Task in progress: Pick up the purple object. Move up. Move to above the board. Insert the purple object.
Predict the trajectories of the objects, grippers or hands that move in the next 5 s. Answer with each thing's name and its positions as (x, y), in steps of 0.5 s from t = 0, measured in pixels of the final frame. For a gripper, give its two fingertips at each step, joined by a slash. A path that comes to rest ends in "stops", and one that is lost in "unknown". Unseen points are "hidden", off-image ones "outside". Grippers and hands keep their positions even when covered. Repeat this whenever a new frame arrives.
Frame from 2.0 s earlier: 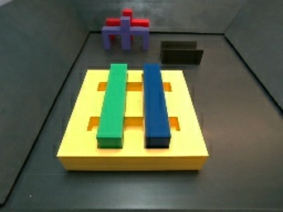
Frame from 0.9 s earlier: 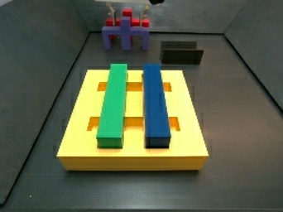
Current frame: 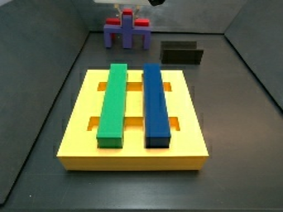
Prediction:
purple three-legged block: (127, 32) (128, 33) (128, 29) (128, 21) hidden hidden hidden hidden hidden (120, 21) (125, 68)
robot gripper: (121, 27)/(134, 27) (122, 27)/(134, 27) (122, 23)/(134, 24) (122, 15)/(134, 15) outside outside outside outside outside outside (107, 61)/(139, 60)

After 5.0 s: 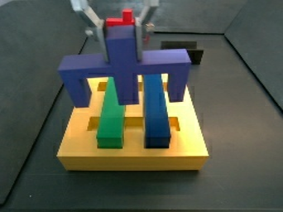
purple three-legged block: (125, 68) (143, 79) (141, 85) (135, 87) (136, 89) (134, 95) (132, 101) (134, 103) stops
robot gripper: (107, 61)/(139, 60) (128, 73)/(158, 72) (127, 79)/(156, 78) (121, 82)/(149, 81) (122, 84)/(151, 83) (120, 91)/(147, 90) (119, 98)/(145, 97) (121, 100)/(148, 100) (122, 100)/(149, 100) (122, 100)/(149, 100) (122, 103)/(149, 103)

